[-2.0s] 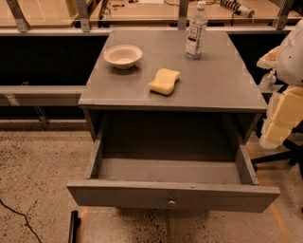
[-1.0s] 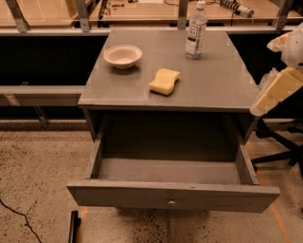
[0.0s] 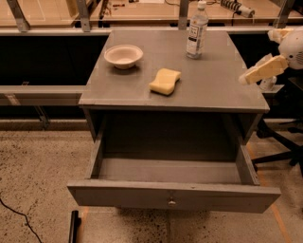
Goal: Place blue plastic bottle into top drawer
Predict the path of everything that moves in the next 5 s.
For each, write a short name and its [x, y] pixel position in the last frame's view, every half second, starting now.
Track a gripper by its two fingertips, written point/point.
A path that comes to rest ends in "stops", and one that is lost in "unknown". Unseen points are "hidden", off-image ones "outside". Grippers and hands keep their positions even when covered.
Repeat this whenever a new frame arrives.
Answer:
clear plastic bottle with white cap: [196, 32] [196, 32] [196, 32] [196, 32] [196, 32] [196, 32] [196, 32] [196, 32] [195, 32] [194, 30] [198, 24]
robot gripper: [241, 80]/[270, 34] [228, 69]/[263, 33] [217, 53]/[257, 26] [211, 43]/[250, 20] [205, 36]/[241, 18] [198, 31]/[230, 17] [192, 25]/[219, 16] [187, 25]/[208, 16] [181, 25]/[197, 17] [183, 26]/[191, 20] [188, 22]/[194, 17]

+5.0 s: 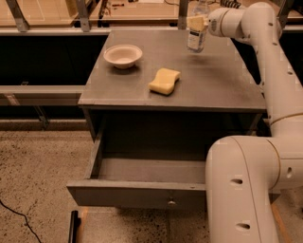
clear plastic bottle with white cap: [198, 24] [202, 19] [200, 21] [204, 18] [210, 15] [208, 28] [195, 68] [190, 71] [185, 74] [175, 93] [170, 110]
robot gripper: [188, 22]/[194, 17] [191, 17]/[197, 12] [189, 19]/[195, 14] [192, 16]/[198, 11] [198, 11]/[204, 6] [196, 22]/[202, 17] [182, 63]/[189, 57] [177, 66]/[184, 60] [172, 68]/[180, 62] [162, 89]/[170, 82] [156, 108]/[163, 98]

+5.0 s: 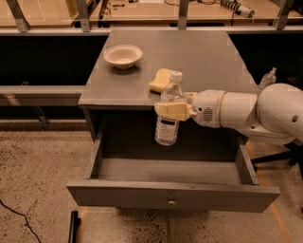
clear plastic bottle with white cap: [170, 110] [169, 121] [167, 128] [166, 132] [165, 135] [164, 138] [163, 140] [163, 140] [163, 141] [162, 142] [161, 143]
robot gripper: [156, 108]/[163, 98] [155, 120]/[163, 109] [154, 129]/[161, 117] [153, 133]/[160, 121] [151, 136]/[159, 124] [151, 139]/[158, 127] [150, 141]/[158, 130] [150, 141]/[158, 130] [150, 142]/[157, 131] stops

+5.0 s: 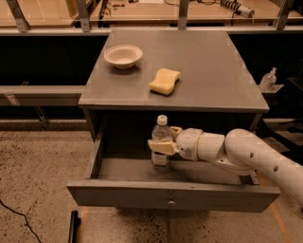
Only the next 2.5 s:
clear plastic bottle with white cap: [161, 143] [162, 146] [163, 149] stops
robot gripper: [149, 144]/[157, 133] [155, 141]/[167, 128] [160, 139]/[178, 124] [169, 128]/[187, 114] [183, 101]/[193, 93] [193, 84]/[197, 80]

